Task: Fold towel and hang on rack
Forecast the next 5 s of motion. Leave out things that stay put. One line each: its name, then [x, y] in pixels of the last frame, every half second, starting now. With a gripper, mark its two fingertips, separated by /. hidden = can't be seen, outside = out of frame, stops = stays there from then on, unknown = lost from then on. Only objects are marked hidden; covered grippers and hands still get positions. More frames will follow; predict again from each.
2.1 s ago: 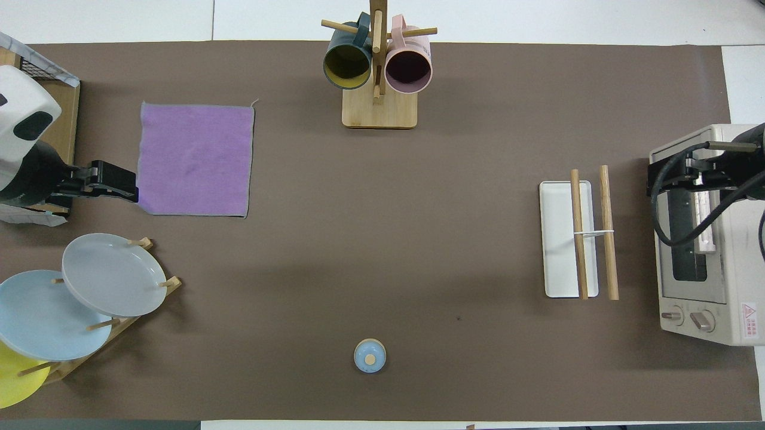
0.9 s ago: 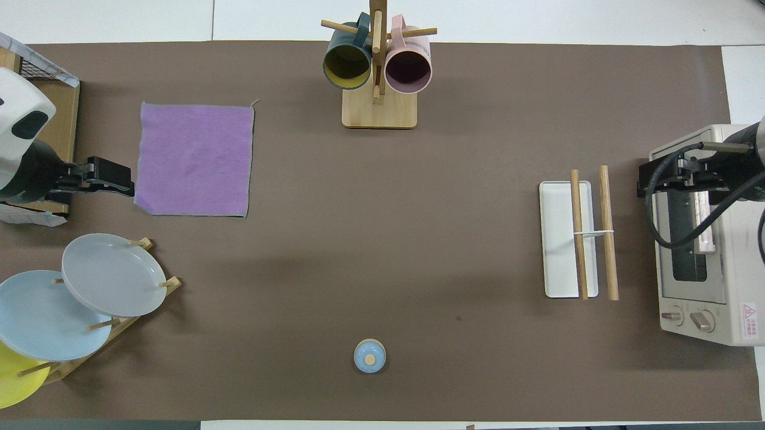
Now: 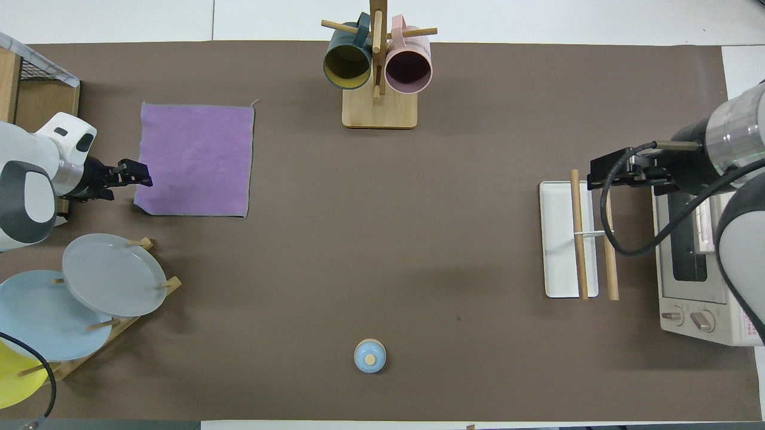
purple and grey towel: [195, 159] [195, 159] [195, 159] [196, 159] [205, 162] [231, 168] stops
robot's left gripper: [154, 179]/[118, 192] [159, 187]/[130, 199] [153, 194]/[139, 200] [150, 198]/[149, 199] [173, 183]/[172, 183] [257, 202]/[256, 202] [263, 197]/[250, 197] [229, 182]/[192, 194] [240, 196]/[211, 210] [237, 202]/[227, 207] [233, 195]/[232, 196]
robot's right gripper: [667, 184]/[601, 180] [575, 207]/[528, 178] [515, 224]/[480, 179] [457, 223]/[428, 175] [414, 219]/[389, 171] [388, 217]/[366, 168] [389, 216]/[366, 167] [383, 221]/[361, 172] [379, 224]/[356, 175] stops

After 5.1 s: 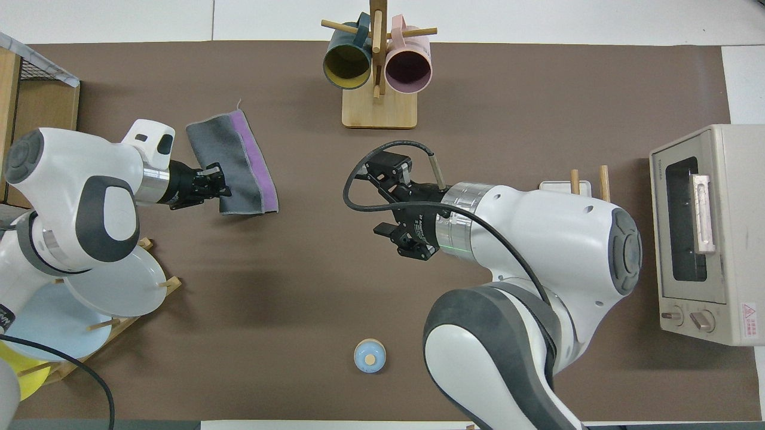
purple and grey towel: [234, 165] [223, 188] [255, 204] [270, 213] [278, 220] [280, 222] [299, 219] [363, 215] [462, 224] [574, 234] [596, 231]
robot's left gripper: [231, 188]/[230, 188] [221, 173]/[220, 174] [248, 185]/[248, 186] [271, 197]/[271, 198] [278, 200]/[278, 201] [278, 200]/[278, 202] [285, 191]/[282, 220] [269, 169]/[248, 224] [216, 163]/[178, 200] [162, 176]/[106, 190] [116, 195]/[55, 204]
robot's right gripper: [378, 225]/[357, 174] [360, 220]/[350, 163] [313, 229]/[315, 168] [288, 232]/[288, 177] [283, 213]/[283, 182] [281, 198]/[281, 196] [297, 199]/[297, 198] [385, 195]/[384, 194] [529, 208]/[528, 207] [625, 221]/[623, 221] [646, 229]/[645, 229]

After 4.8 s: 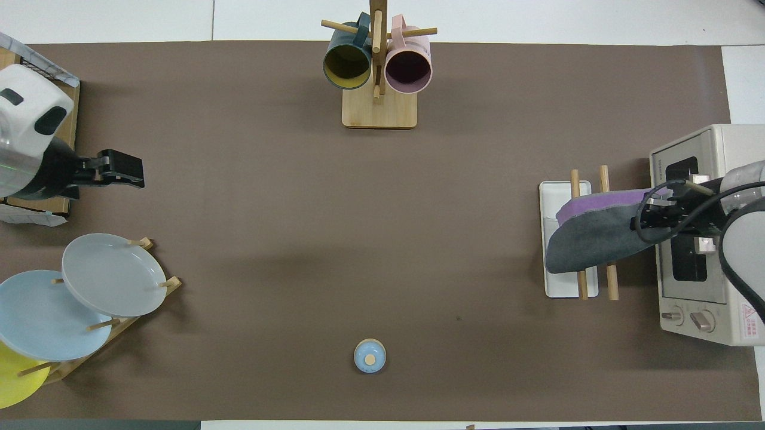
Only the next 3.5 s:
purple and grey towel: [598, 229] [593, 233] [581, 235] stops
robot's right gripper: [649, 227]/[648, 226] [652, 233]/[640, 229] [699, 228]/[649, 220] [752, 207]/[690, 203] outside/[701, 184] [762, 183]/[692, 183] [764, 178]/[694, 178] outside/[695, 177]

